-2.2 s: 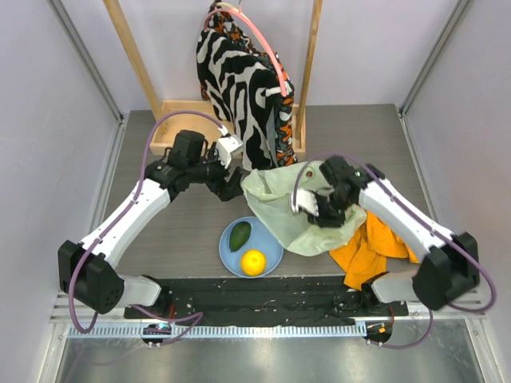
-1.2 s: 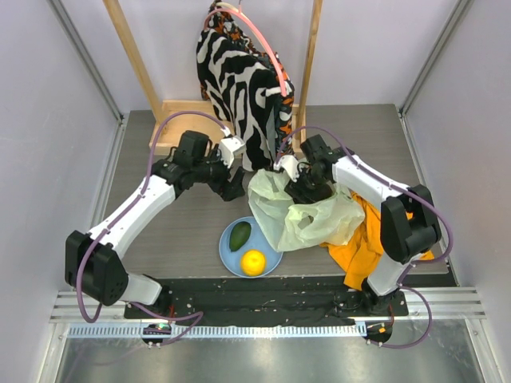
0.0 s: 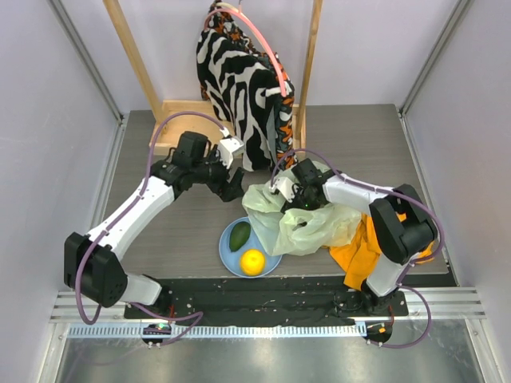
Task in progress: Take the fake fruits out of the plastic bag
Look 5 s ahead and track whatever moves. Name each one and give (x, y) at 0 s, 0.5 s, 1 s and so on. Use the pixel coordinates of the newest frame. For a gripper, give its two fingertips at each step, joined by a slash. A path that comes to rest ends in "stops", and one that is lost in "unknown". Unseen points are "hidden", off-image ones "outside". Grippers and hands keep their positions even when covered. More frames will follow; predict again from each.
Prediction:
pale green plastic bag: (300, 212) (302, 213) (302, 215) (302, 212) (304, 214) (306, 216) (309, 220) (312, 221) (314, 221) (316, 220) (313, 222)
bunch of red grapes: hidden hidden (301, 198) (298, 202) hidden hidden hidden (307, 206) hidden hidden (306, 211)
robot's left gripper: (229, 177)/(244, 193) (225, 174)/(240, 190) (225, 172)/(240, 188) (227, 177)/(241, 192) (227, 176)/(242, 191) (224, 176)/(239, 191) (222, 176)/(237, 191) (222, 176)/(237, 190) (256, 192)/(267, 215) (279, 200)/(285, 227) (281, 209)/(281, 209)
robot's right gripper: (301, 226)/(307, 212) (307, 194)/(309, 188) (298, 181)/(301, 174) (328, 239)/(330, 229) (315, 223)/(319, 206) (321, 230)/(326, 209) (316, 199)/(318, 194) (298, 178)/(301, 172) (334, 232)/(339, 218) (351, 240)/(356, 226) (342, 227)/(347, 208)

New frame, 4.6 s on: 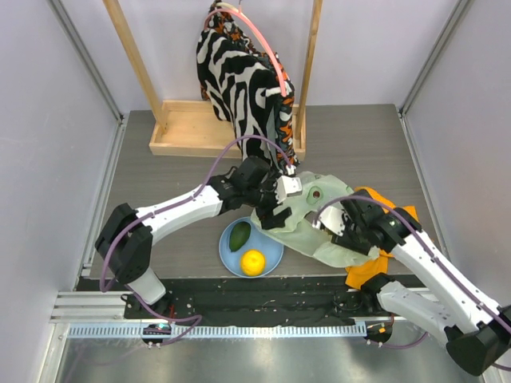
pale green plastic bag: (316, 219) (311, 223) (314, 223) (319, 218) (322, 213) (324, 207) (319, 215) (315, 218) stops
green avocado: hidden (336, 224) hidden hidden hidden hidden hidden (251, 210) (255, 229) (261, 238) (261, 237)
bunch of red grapes: hidden (306, 211) hidden hidden hidden (308, 197) (308, 195) (307, 198) (306, 200) (306, 200) hidden
robot's left gripper: (279, 202)/(285, 225) (282, 204)/(282, 205) (291, 189)/(291, 189) (291, 190)/(292, 190) (291, 191)/(292, 191) (296, 176)/(298, 179) (241, 137)/(258, 147) (201, 149)/(221, 161) (191, 149)/(210, 157) (213, 162)/(230, 170) (263, 184)/(276, 199)
robot's right gripper: (356, 245)/(361, 230) (331, 221)/(335, 204) (322, 235)/(326, 215) (331, 229)/(338, 208) (333, 222)/(340, 206) (327, 194)/(338, 175) (283, 189)/(289, 167) (235, 221)/(235, 204) (258, 245)/(254, 223) (278, 215)/(278, 189) (335, 237)/(340, 217)

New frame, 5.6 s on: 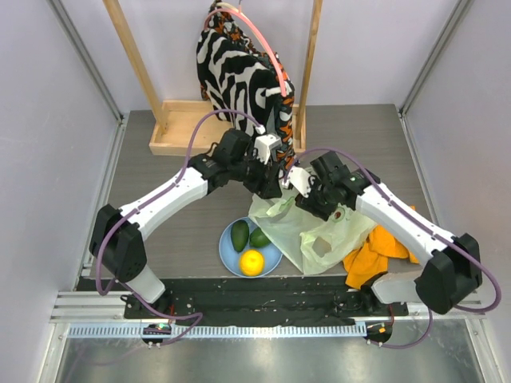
pale green plastic bag: (311, 222) (315, 216) (317, 210) (315, 213) (313, 217) (313, 218) (315, 215) stops
dark purple mangosteen: hidden hidden hidden hidden hidden hidden hidden hidden (300, 206) (278, 239) (272, 250)
robot's left gripper: (270, 185)/(282, 195) (271, 184)/(284, 194) (271, 181)/(284, 192) (263, 170)/(276, 182) (257, 170)/(270, 184) (255, 174)/(268, 188) (251, 173)/(264, 187) (250, 174)/(263, 187) (236, 166)/(250, 181) (180, 166)/(201, 182) (180, 178)/(201, 194)
robot's right gripper: (315, 214)/(321, 200) (319, 206)/(331, 186) (326, 196)/(331, 188) (308, 192)/(311, 182) (327, 218)/(332, 207) (328, 209)/(336, 191) (326, 209)/(337, 190) (319, 201)/(326, 186) (301, 214)/(304, 194) (264, 255)/(263, 237) (266, 259)/(265, 241)

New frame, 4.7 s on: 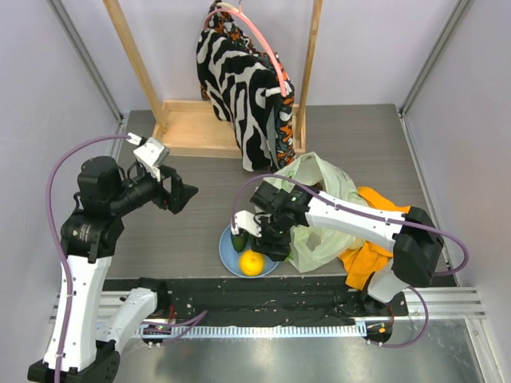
pale green plastic bag: (317, 212) (317, 212) (315, 219) (319, 216) (320, 219) (321, 218) (319, 215) (337, 164) (340, 202) (343, 195) (340, 195)
yellow pear: hidden hidden hidden hidden hidden hidden hidden (360, 204) (344, 223) (334, 218) (328, 213)
robot's left gripper: (177, 170)/(198, 187) (184, 179)/(203, 194) (225, 175)/(240, 192) (279, 183)/(288, 200) (291, 189)/(298, 205) (295, 195)/(301, 220) (295, 195)/(296, 196) (316, 73)/(316, 74) (289, 174)/(298, 194) (297, 165)/(307, 187) (292, 164)/(303, 186)
robot's right gripper: (273, 258)/(272, 241) (269, 260)/(267, 233) (299, 211)/(309, 183) (330, 217)/(347, 194) (335, 225)/(353, 203) (331, 219)/(349, 198) (338, 213)/(357, 193) (364, 146)/(386, 129) (371, 242)/(391, 223) (358, 204)/(370, 186) (331, 214)/(336, 203)

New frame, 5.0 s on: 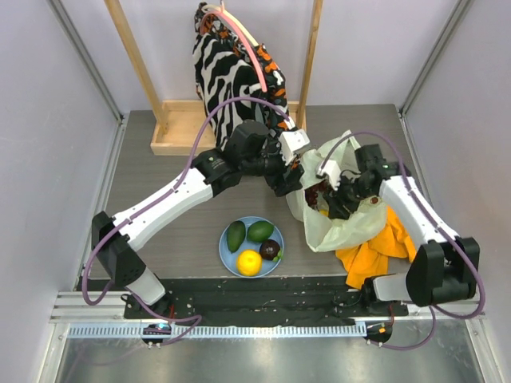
pale green plastic bag: (339, 195) (339, 192) (337, 193) (346, 179) (342, 196) (336, 168) (332, 203) (331, 207) (331, 204) (332, 216) (332, 219)
yellow pear: (328, 213) hidden hidden hidden hidden (327, 158) (335, 221) (336, 227) (335, 220) (333, 228) (332, 231)
bunch of red grapes: (316, 194) (319, 183) hidden (319, 192) hidden hidden (317, 191) (316, 191) (315, 187) (314, 200) (313, 204)
robot's left gripper: (292, 164)/(302, 186) (291, 164)/(301, 186) (289, 163)/(300, 185) (286, 162)/(298, 183) (286, 161)/(297, 182) (284, 161)/(295, 183) (281, 165)/(292, 187) stops
robot's right gripper: (329, 216)/(334, 205) (324, 211)/(334, 198) (322, 226)/(330, 212) (332, 202)/(336, 195) (330, 196)/(335, 190) (320, 144)/(327, 141) (324, 211)/(335, 203) (327, 217)/(340, 206) (328, 210)/(332, 206) (324, 208)/(335, 197) (335, 225)/(341, 216)

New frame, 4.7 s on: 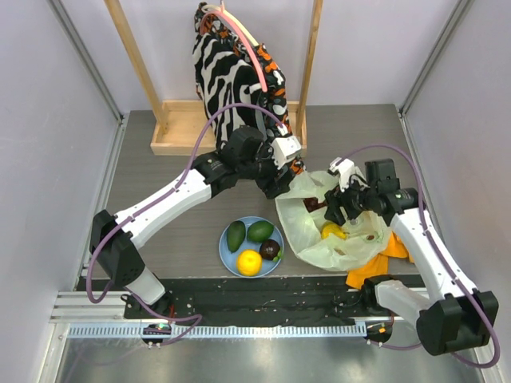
pale green plastic bag: (332, 220) (332, 219) (333, 217) (335, 212) (335, 213) (335, 214) (334, 213) stops
yellow pear: (332, 231) (332, 231) (332, 230) (336, 229) (328, 215) (301, 194) (253, 219) (227, 235) (229, 247) stops
robot's left gripper: (278, 168)/(289, 189) (278, 168)/(290, 189) (278, 168)/(290, 189) (277, 168)/(289, 189) (277, 169)/(289, 189) (275, 168)/(287, 188) (221, 135)/(243, 150) (173, 142)/(200, 151) (167, 148)/(194, 156) (167, 148)/(194, 156) (175, 148)/(200, 155)
robot's right gripper: (325, 216)/(338, 204) (336, 230)/(341, 222) (325, 231)/(326, 225) (334, 241)/(340, 223) (336, 221)/(338, 214) (318, 197)/(319, 189) (270, 219)/(268, 213) (233, 230)/(228, 225) (237, 237)/(230, 234) (242, 239)/(230, 235) (248, 227)/(222, 220)

